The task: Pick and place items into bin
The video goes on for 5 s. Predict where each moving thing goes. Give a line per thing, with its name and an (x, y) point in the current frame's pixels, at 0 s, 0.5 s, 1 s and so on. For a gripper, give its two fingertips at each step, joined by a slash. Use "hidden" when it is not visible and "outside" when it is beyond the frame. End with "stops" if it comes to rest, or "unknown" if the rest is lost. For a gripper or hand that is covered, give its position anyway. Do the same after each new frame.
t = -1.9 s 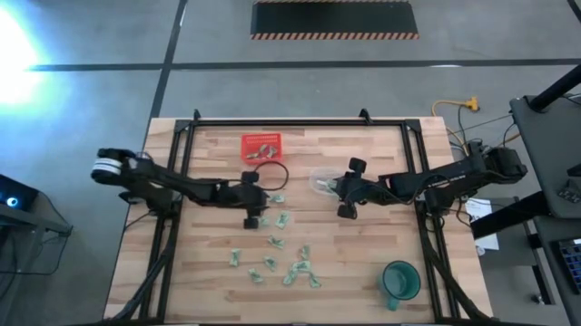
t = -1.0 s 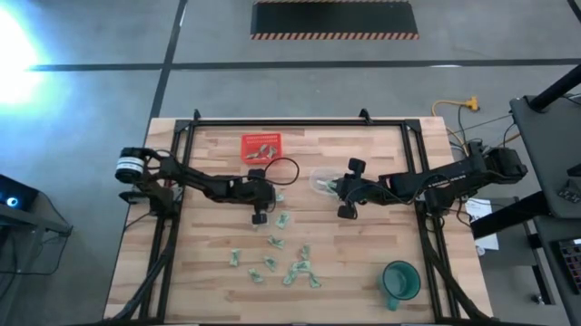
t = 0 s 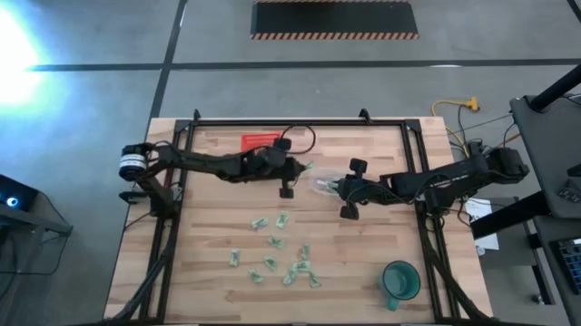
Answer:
green wrapped candy: (307, 167) (322, 175) (329, 181) stops
robot's left gripper: (304, 166)/(304, 167) (322, 175)/(322, 175) (323, 175)/(323, 179) (309, 178)/(308, 187) (280, 201)/(279, 210) (281, 202)/(282, 211) (283, 204)/(283, 215) (284, 212)/(284, 224) (285, 213)/(285, 217) (283, 207)/(283, 207) (264, 158)/(264, 158)
robot's right gripper: (334, 187)/(335, 183) (337, 190)/(337, 186) (338, 191)/(338, 188) (331, 201)/(331, 197) (324, 206)/(323, 203) stops

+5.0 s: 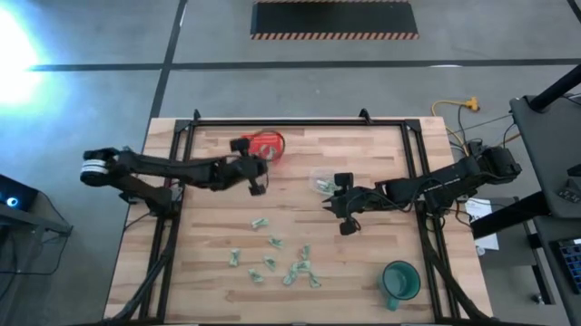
green wrapped candy: (305, 253) (305, 253) (305, 253) (305, 253) (305, 253) (305, 253) (305, 253) (304, 250) (302, 246) (311, 196) (325, 182)
robot's left gripper: (264, 158)/(264, 158) (253, 142)/(253, 142) (251, 139)/(256, 147) (256, 159)/(260, 169) (252, 173)/(256, 182) stops
robot's right gripper: (323, 206)/(323, 203) (323, 206)/(323, 203) (323, 212)/(323, 209) (316, 238)/(314, 232) (310, 248)/(306, 240) (308, 249)/(304, 241) (307, 248)/(305, 243) (306, 244)/(306, 244) (302, 241)/(302, 241) (315, 191)/(315, 191) (333, 177)/(333, 177)

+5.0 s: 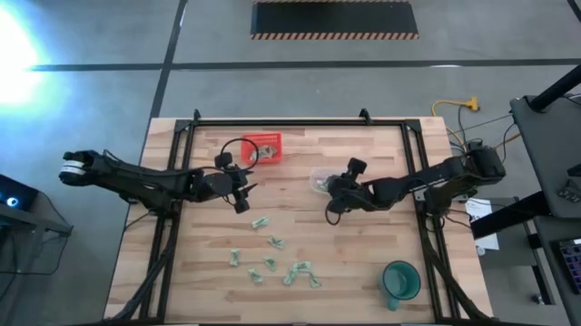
green wrapped candy: (261, 223) (261, 223) (261, 223) (261, 223) (261, 223) (260, 223) (260, 223) (260, 224) hidden (259, 155) (255, 149)
robot's left gripper: (252, 172)/(256, 181) (253, 172)/(256, 182) (255, 188)/(257, 198) (261, 204)/(262, 213) (265, 212)/(266, 221) (265, 218)/(265, 227) (264, 221)/(264, 228) (264, 223)/(264, 223) (268, 190)/(268, 190) (256, 150)/(256, 150) (254, 142)/(254, 142)

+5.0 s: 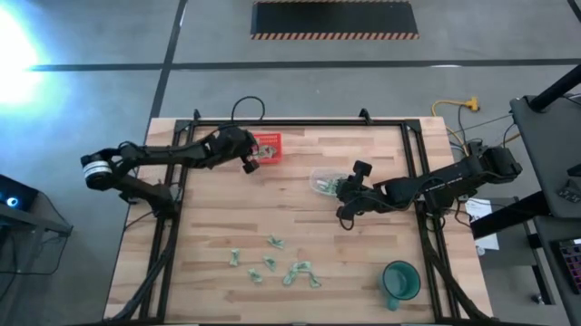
robot's left gripper: (254, 142)/(254, 142) (254, 139)/(258, 145) (261, 168)/(262, 177) (250, 213)/(250, 222) (243, 238)/(244, 247) (240, 252)/(243, 261) (234, 253)/(237, 261) (235, 252)/(238, 261) (232, 252)/(236, 260) (233, 255)/(236, 263) (235, 252)/(235, 258)

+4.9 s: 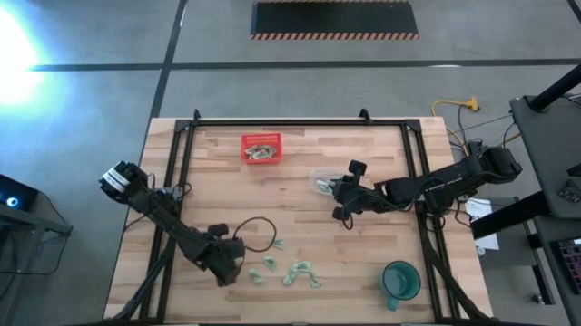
robot's left gripper: (233, 254)/(234, 261) (235, 249)/(235, 251) (239, 240)/(239, 240) (250, 178)/(250, 178) (261, 143)/(261, 143) (261, 142)/(262, 144) (264, 145)/(266, 152) (261, 174)/(262, 181) (256, 178)/(257, 185) (249, 179)/(251, 186) (246, 182)/(248, 189)
robot's right gripper: (330, 184)/(331, 181) (330, 184)/(331, 181) (330, 184)/(331, 181) (329, 184)/(331, 181) (330, 184)/(331, 181) (330, 184)/(332, 181) (331, 184)/(332, 181) (317, 217)/(316, 214) (304, 246)/(303, 243) (296, 261)/(294, 256) (299, 270)/(296, 261)

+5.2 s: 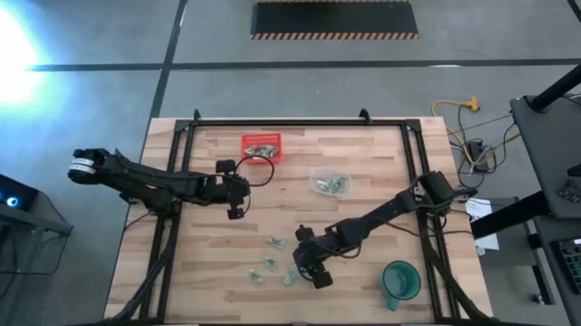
green wrapped candy: (302, 266) (302, 266) (302, 266) (302, 266) (302, 266) hidden hidden hidden hidden hidden (330, 182)
robot's left gripper: (246, 182)/(248, 189) (247, 182)/(248, 189) (247, 182)/(248, 189) (247, 182)/(248, 189) (247, 182)/(248, 189) (246, 182)/(248, 190) (246, 183)/(248, 190) (246, 183)/(248, 190) (264, 200)/(264, 208) (275, 222)/(274, 230) (279, 235)/(277, 242)
robot's right gripper: (300, 271)/(297, 262) (301, 269)/(298, 262) (301, 269)/(299, 262) (301, 267)/(300, 263) (299, 264)/(299, 264) (303, 234)/(303, 234) (324, 178)/(324, 178) (328, 175)/(328, 175) (327, 180)/(329, 173) (327, 194)/(328, 186) (326, 196)/(327, 189)

